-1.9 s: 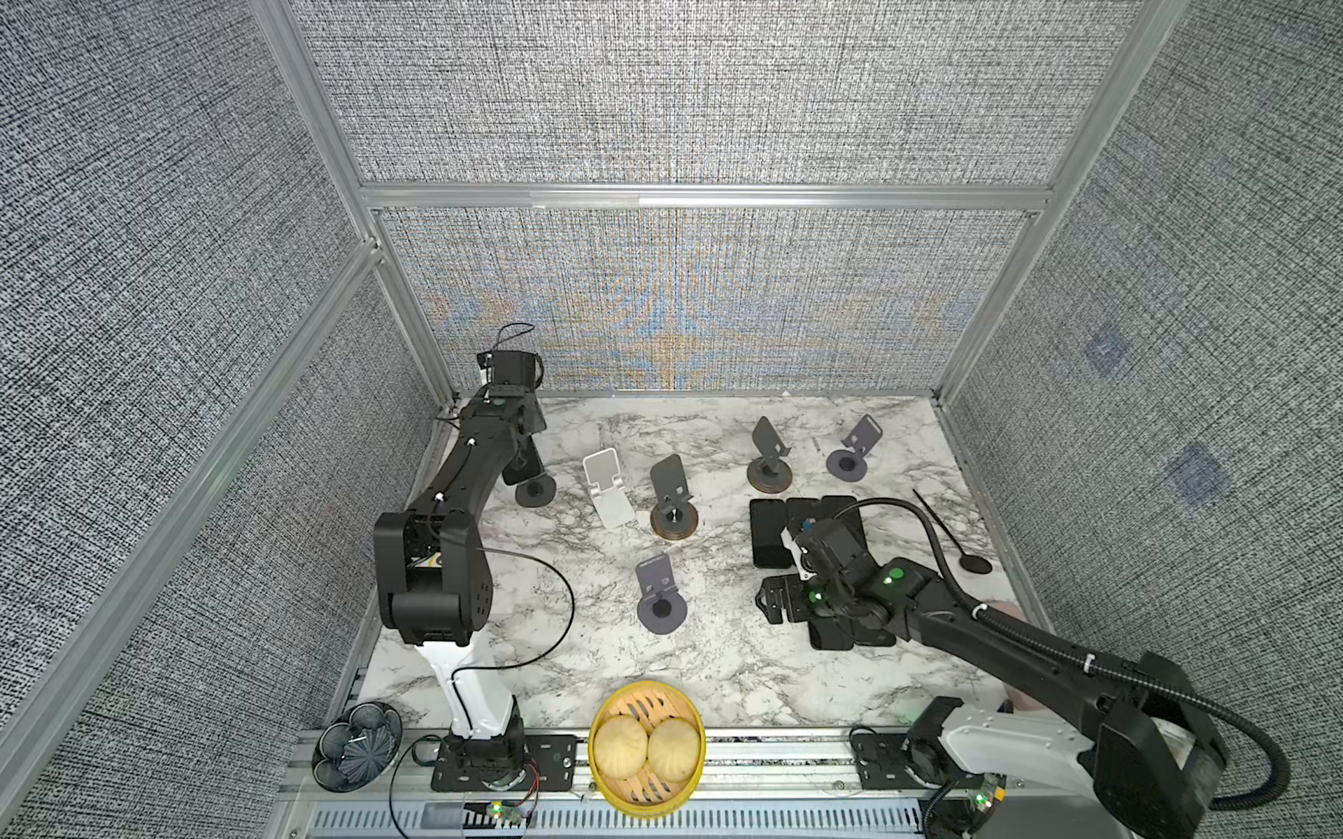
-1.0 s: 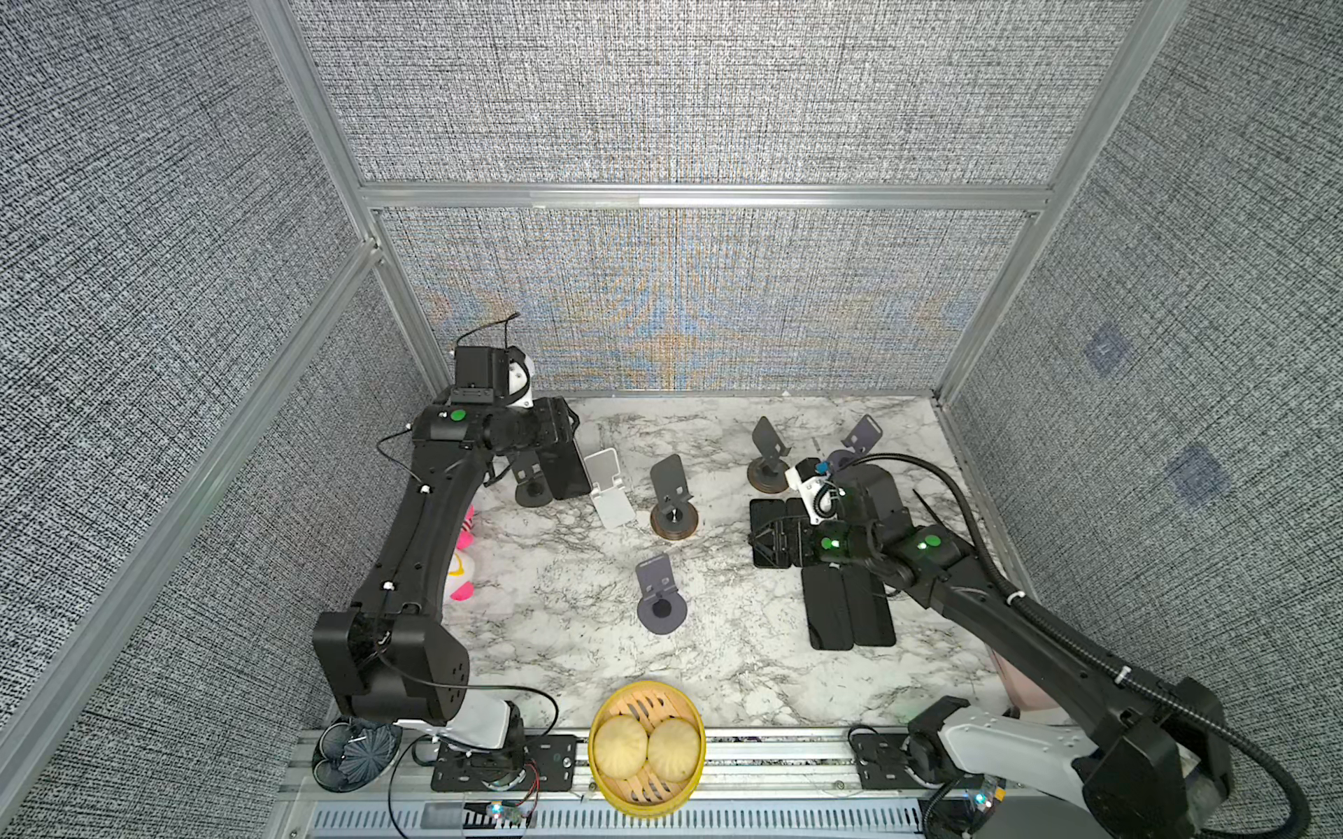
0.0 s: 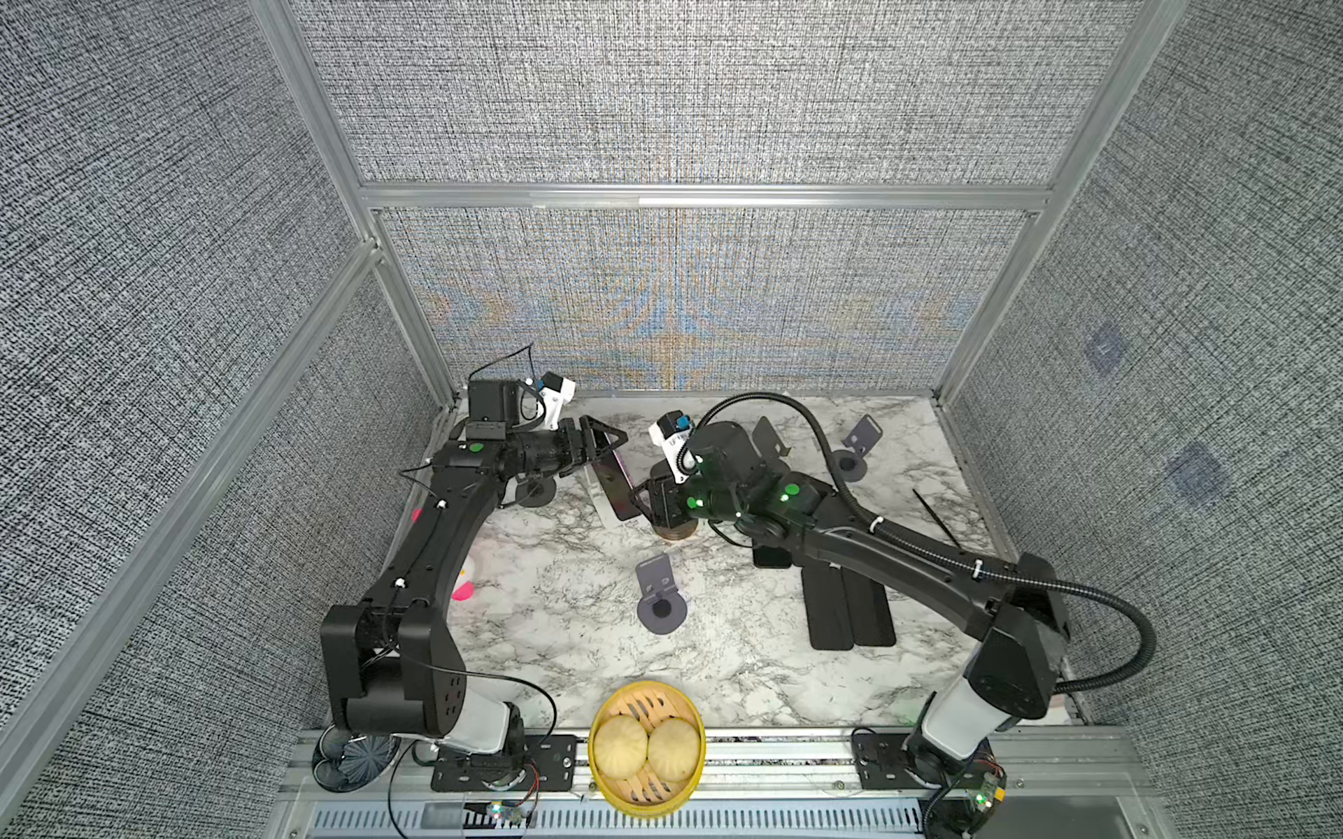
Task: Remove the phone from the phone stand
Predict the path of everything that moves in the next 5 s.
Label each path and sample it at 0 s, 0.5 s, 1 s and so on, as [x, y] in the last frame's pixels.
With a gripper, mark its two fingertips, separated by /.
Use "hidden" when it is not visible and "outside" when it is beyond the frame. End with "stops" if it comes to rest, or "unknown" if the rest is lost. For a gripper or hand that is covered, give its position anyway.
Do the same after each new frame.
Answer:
black smartphone: [615, 485] [621, 489] [621, 491] [625, 492] [629, 487] [655, 480] [713, 497] [744, 547] [765, 594] [777, 606] [780, 603]
robot's left gripper: [603, 450]/[625, 438] [607, 455]/[630, 442] [609, 455]/[633, 442] [604, 458]/[636, 440] [603, 457]/[635, 439] [571, 440]/[603, 424] stops
robot's right gripper: [629, 496]/[652, 488] [632, 497]/[643, 493] [634, 497]/[635, 497] [636, 500]/[638, 500] [638, 502]/[640, 502] [670, 499]/[671, 499] [735, 515]/[736, 515] [761, 567]/[762, 567] [777, 615]/[778, 616] [789, 623]/[790, 624] [793, 622]/[794, 623]

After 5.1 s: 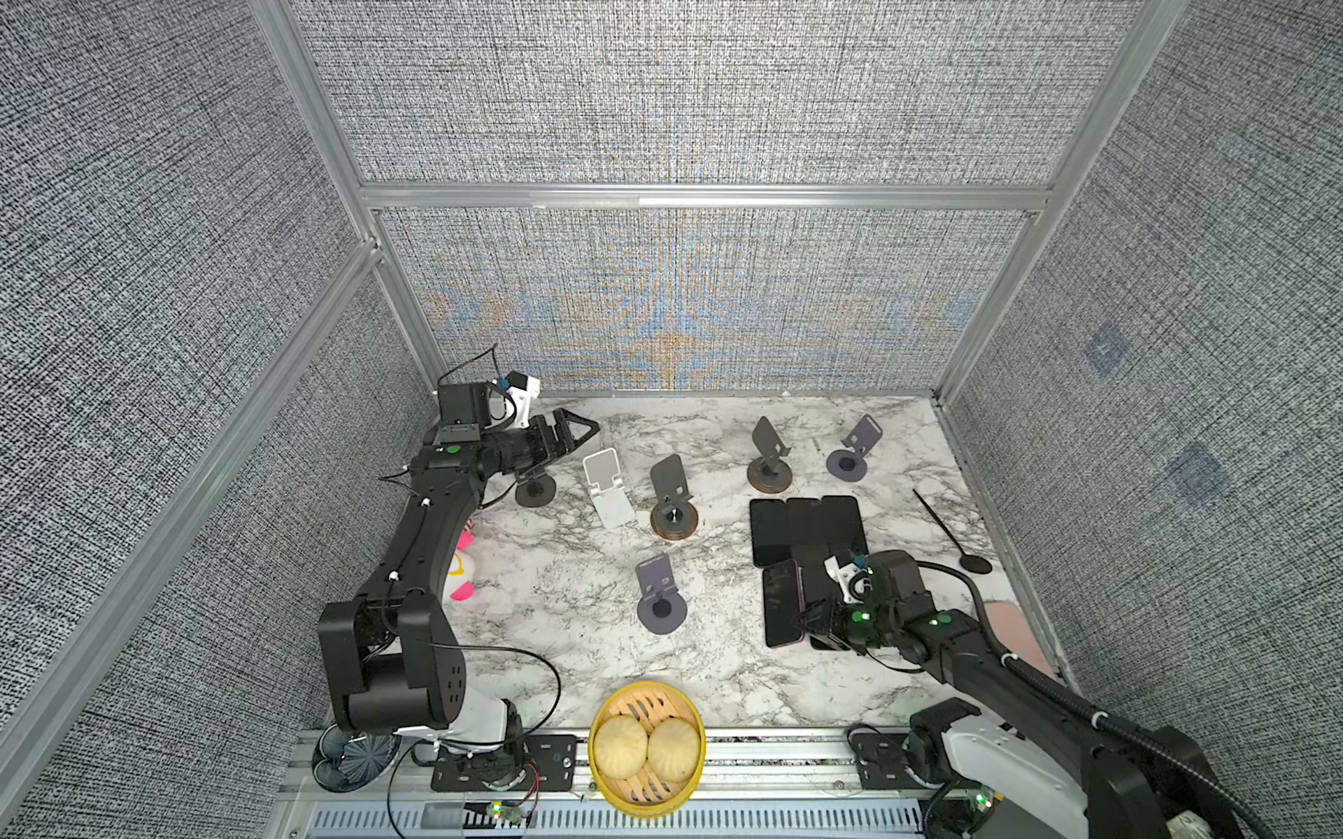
robot's right gripper: [793, 622]/[794, 623] [787, 625]/[789, 626] [793, 629]/[799, 633] [795, 610]/[803, 613] [895, 564]/[909, 569] [910, 581]/[919, 585] [886, 578]/[895, 581] [877, 577]/[886, 580] [881, 562]/[891, 565] [758, 611]/[765, 611] [743, 637]/[750, 637]

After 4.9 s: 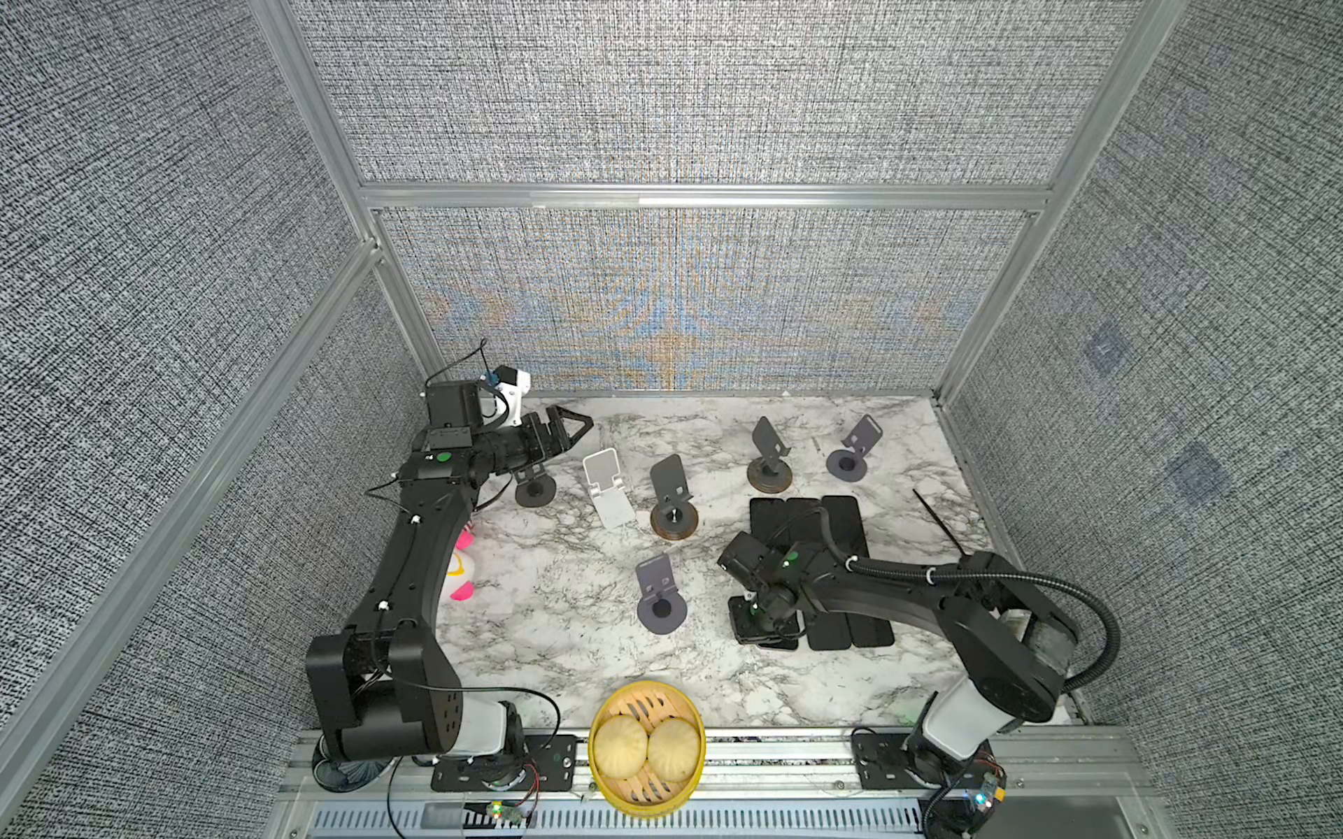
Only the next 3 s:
robot's left gripper: [558, 439]/[591, 422] [558, 439]/[591, 422] [541, 431]/[581, 421] [484, 520]/[536, 502] [469, 518]/[524, 503] [476, 510]/[529, 500] [485, 512]/[537, 505]
robot's right gripper: [742, 637]/[749, 637] [752, 637]/[759, 637] [764, 577]/[784, 576] [842, 532]/[896, 535] [849, 534]/[903, 535] [848, 513]/[902, 513] [845, 507]/[897, 507]

